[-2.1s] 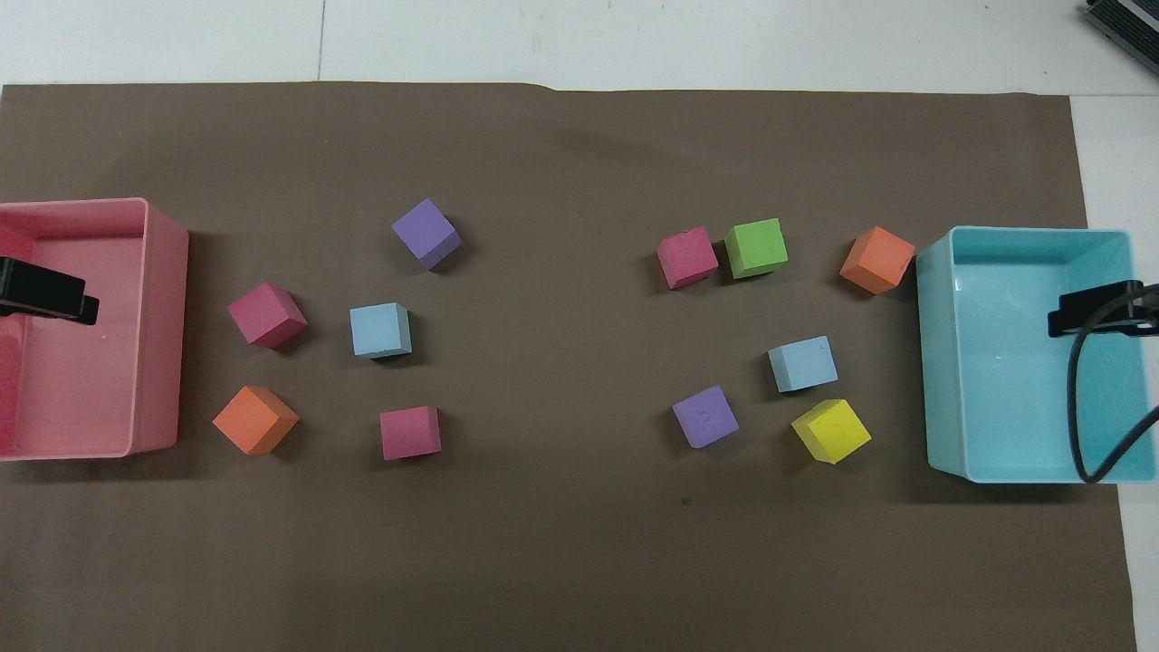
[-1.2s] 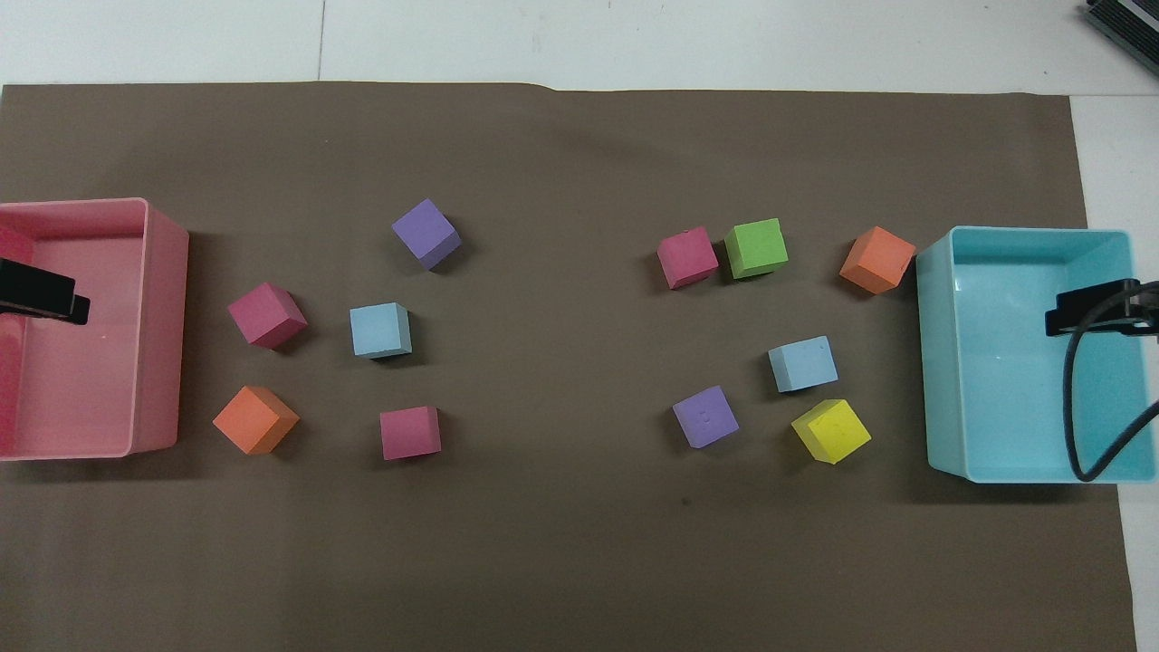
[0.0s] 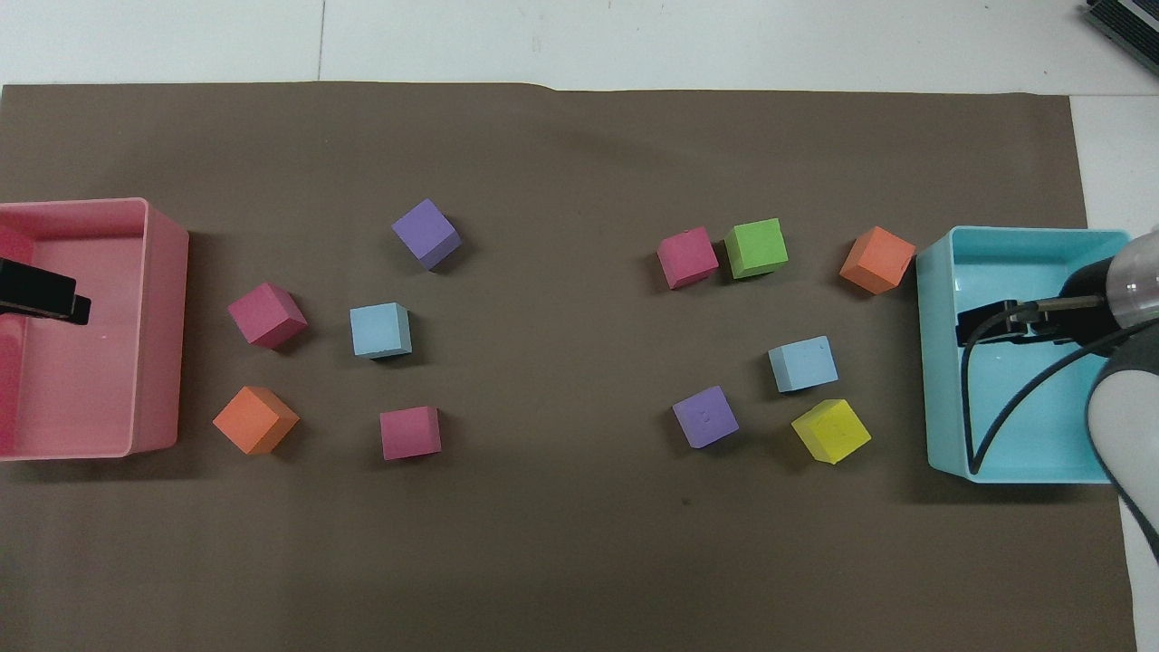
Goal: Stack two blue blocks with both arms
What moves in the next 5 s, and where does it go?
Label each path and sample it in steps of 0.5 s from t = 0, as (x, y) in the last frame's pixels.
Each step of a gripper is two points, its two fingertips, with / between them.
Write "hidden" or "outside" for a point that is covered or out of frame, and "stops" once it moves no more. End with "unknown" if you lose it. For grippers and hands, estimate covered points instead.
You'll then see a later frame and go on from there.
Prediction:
light blue block: (802, 364) (802, 364) (802, 364) (802, 364) (802, 364) (802, 362) (805, 352) (811, 333) (736, 328) (644, 339) (599, 348)
robot's right gripper: (1054, 332)/(963, 335) (959, 328)/(883, 347) (893, 319)/(832, 353) (837, 321)/(787, 359) (830, 342)/(782, 379) (825, 351)/(781, 384) (827, 348)/(790, 370) (845, 331)/(805, 348) (761, 327)/(716, 340) (661, 339)/(615, 348) (598, 351)/(554, 359)

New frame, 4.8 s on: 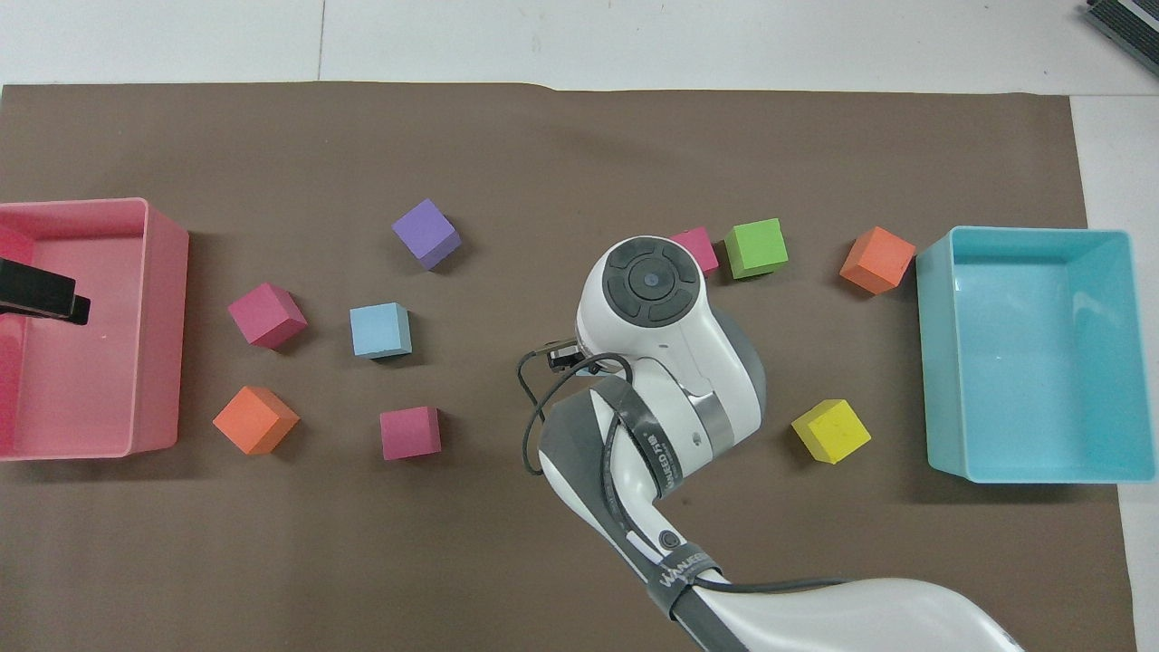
light blue block: (599, 348) hidden hidden hidden hidden (558, 362) stops
robot's left gripper: (72, 309)/outside (72, 309)/outside (74, 309)/outside (75, 309)/outside (76, 309)/outside (77, 307)/outside (79, 295)/outside (117, 280)/(8, 280) (260, 282)/(167, 287) (343, 302)/(262, 309) (388, 325)/(316, 332)
robot's right gripper: (625, 348)/(580, 358) (587, 348)/(542, 355) (575, 352)/(533, 361) (579, 357)/(538, 369) (587, 353)/(534, 370) (607, 330)/(542, 348) (694, 299)/(619, 309) (813, 294)/(731, 293) (929, 285)/(843, 279) (939, 294)/(862, 292) (791, 305)/(733, 312)

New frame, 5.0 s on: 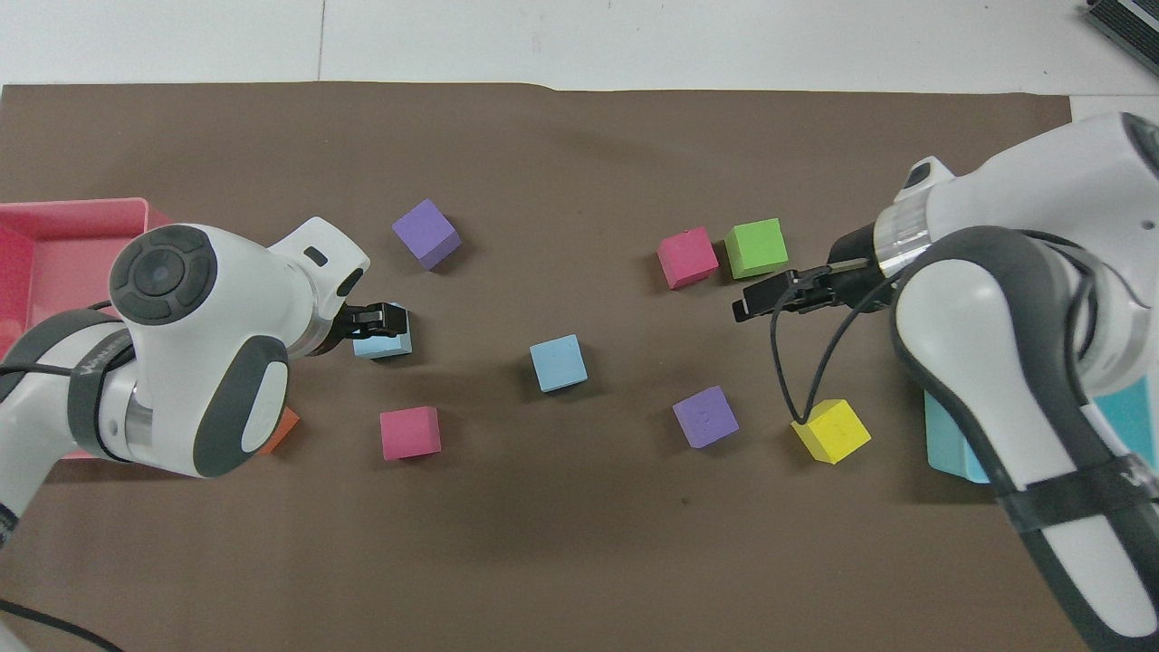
light blue block: (380, 330) (380, 330) (380, 330) (380, 330) (380, 330) (379, 328) (380, 322) (418, 311) (502, 324) (546, 342) (557, 353)
robot's left gripper: (386, 324)/(314, 331) (405, 321)/(338, 328) (407, 317)/(342, 324) (406, 315)/(341, 323) (405, 319)/(341, 327) (406, 323)/(349, 329) (395, 317)/(353, 322) (436, 290)/(390, 300) (527, 310)/(482, 320) (575, 333)/(531, 342) (579, 345)/(536, 353)
robot's right gripper: (799, 304)/(741, 311) (673, 331)/(647, 335) (640, 341)/(640, 342) (628, 353)/(628, 353) (625, 356)/(624, 356) stops

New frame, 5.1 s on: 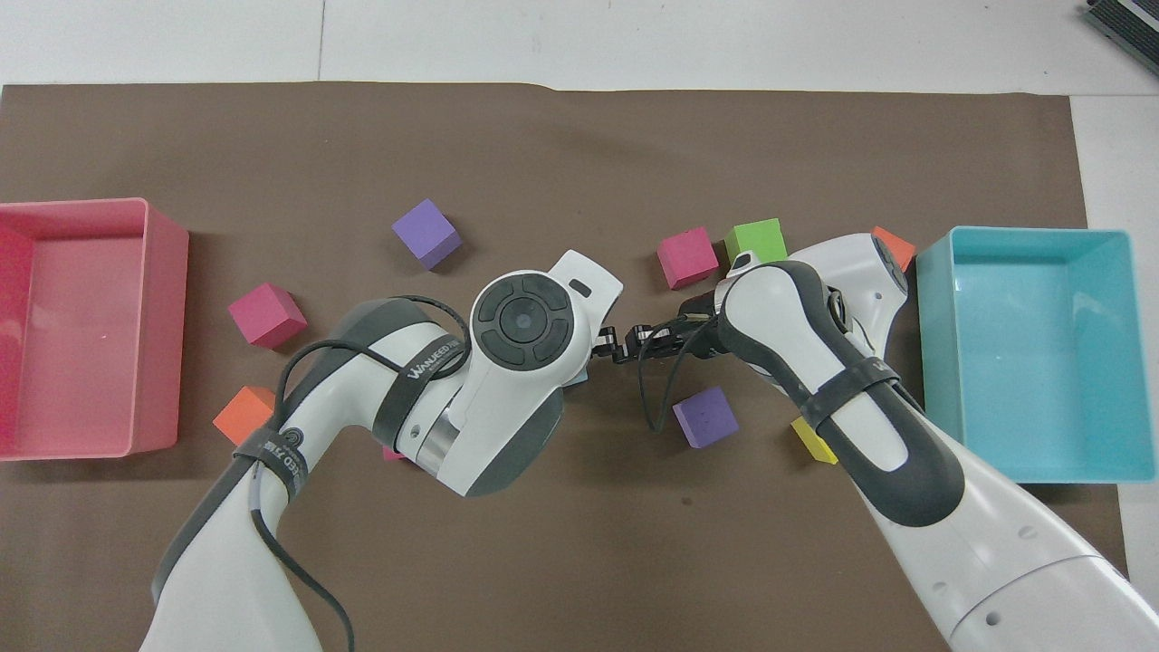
robot's left gripper: (579, 347)/(536, 355) (579, 351)/(536, 360) (577, 347)/(534, 355) (575, 345)/(533, 354) (574, 347)/(532, 356) (574, 349)/(532, 357) (574, 349)/(532, 358) (579, 350)/(533, 359) (589, 347)/(522, 361) (597, 334)/(527, 348) (528, 334)/(453, 340)

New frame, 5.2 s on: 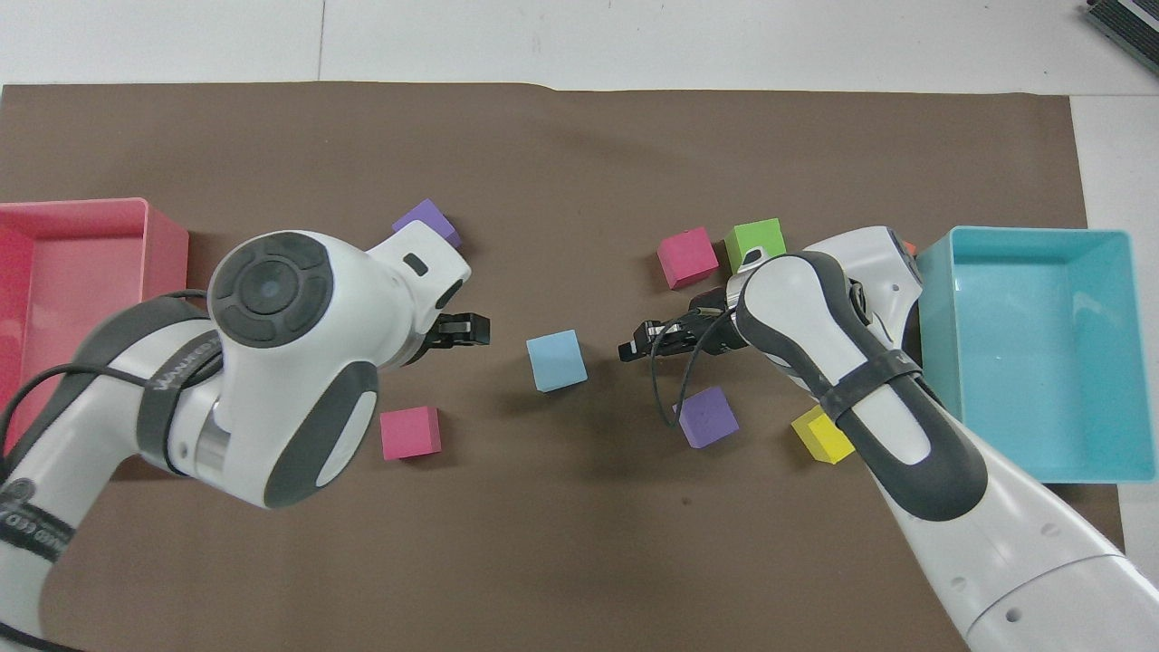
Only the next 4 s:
robot's left gripper: (462, 332)/(386, 335) (309, 324)/(230, 319) (165, 284)/(67, 275) (104, 266)/outside (120, 315)/(15, 307) stops
robot's right gripper: (624, 353)/(623, 353) (652, 323)/(650, 323) (745, 299)/(707, 300) (888, 261)/(818, 273) (1014, 254)/(931, 264) (1114, 296)/(1011, 300) (1138, 318)/(1030, 316) (1143, 324)/(1035, 320) (1140, 359)/(1034, 354)

